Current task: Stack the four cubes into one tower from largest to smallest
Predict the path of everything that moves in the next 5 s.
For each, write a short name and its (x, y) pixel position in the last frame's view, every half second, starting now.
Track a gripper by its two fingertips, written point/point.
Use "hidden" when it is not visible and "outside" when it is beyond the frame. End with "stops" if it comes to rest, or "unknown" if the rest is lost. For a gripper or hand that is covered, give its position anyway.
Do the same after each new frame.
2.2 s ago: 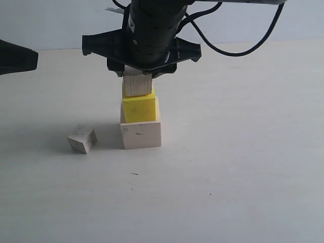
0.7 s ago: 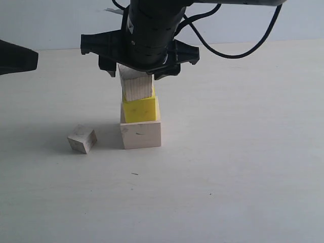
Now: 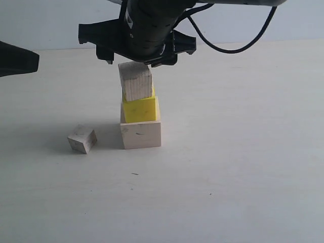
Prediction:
robot's right gripper: (112, 59)/(153, 63) (112, 66)/(152, 66) (112, 71)/(151, 70) (114, 68)/(153, 66) (116, 64)/(155, 63) (117, 63)/(156, 62) (118, 61)/(157, 61) (119, 60)/(157, 61) (119, 58)/(158, 60) (119, 56)/(158, 58) (116, 61)/(155, 60)

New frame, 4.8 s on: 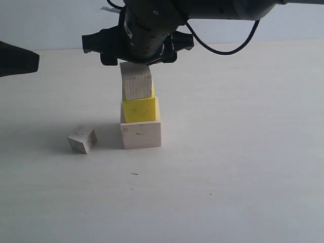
robot's left gripper: (40, 63)/(41, 63) (40, 63)/(41, 63) (41, 63)/(41, 63) (41, 63)/(41, 63) (41, 63)/(41, 63) (40, 62)/(41, 63) (51, 89)/(52, 89) (63, 115)/(75, 118) (64, 123)/(84, 130) (63, 127)/(88, 134) (73, 131)/(97, 140)
robot's right gripper: (116, 61)/(154, 60) (118, 62)/(157, 61) (119, 62)/(158, 61) (120, 61)/(158, 59) (120, 59)/(159, 58) (117, 32)/(153, 33) (151, 58)/(152, 58) (222, 55)/(222, 55) (249, 55)/(250, 55) (254, 52)/(254, 52) (253, 51)/(254, 51)

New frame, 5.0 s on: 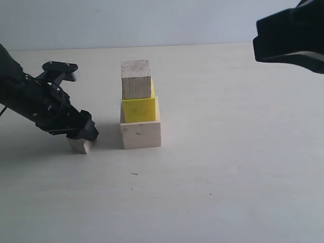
small wooden cube: (83, 139) (85, 141) (74, 103) (68, 80) hidden hidden (129, 40) (127, 44) (126, 49) (129, 51) (133, 52)
robot's left gripper: (72, 130)/(96, 139) (78, 139)/(100, 149) (79, 122)/(95, 130) (46, 19)/(64, 30) outside (119, 34)/(133, 47) (118, 38)/(138, 44) (124, 49)/(150, 47) (114, 52)/(143, 48) (120, 49)/(149, 46) (120, 49)/(149, 44)
robot's right gripper: (253, 51)/(254, 51) (253, 51)/(254, 51) (254, 52)/(255, 52) (258, 55)/(258, 55) (259, 62)/(260, 61) (260, 64)/(261, 64) stops

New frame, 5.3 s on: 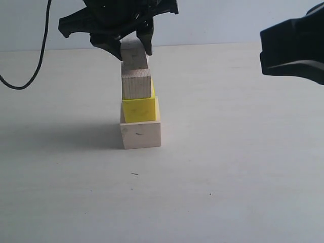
small wooden cube: (135, 53) (134, 54) (134, 55) (133, 55) (133, 56) (134, 57) (135, 60) stops
robot's left gripper: (124, 58)/(152, 53) (117, 60)/(145, 56) (125, 58)/(153, 53) (120, 59)/(148, 55) (120, 59)/(148, 55) (124, 63)/(152, 59) (124, 63)/(152, 59) (122, 64)/(154, 59) (116, 65)/(163, 57) (101, 12)/(151, 4) outside

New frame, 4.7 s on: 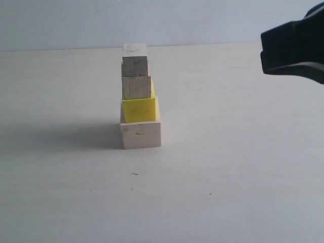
robot's left gripper: outside (84, 59)/(85, 59) (55, 141)/(56, 141) (13, 94)/(14, 94) outside outside outside outside outside outside outside
robot's right gripper: (261, 64)/(262, 64) (265, 60)/(265, 60) (282, 41)/(282, 41) (280, 49)/(280, 49) stops

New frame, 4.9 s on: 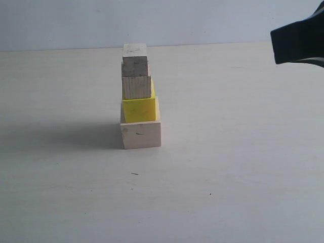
robot's right gripper: (279, 50)/(280, 50) (279, 50)/(280, 50) (285, 48)/(285, 48) outside outside outside outside outside outside stops

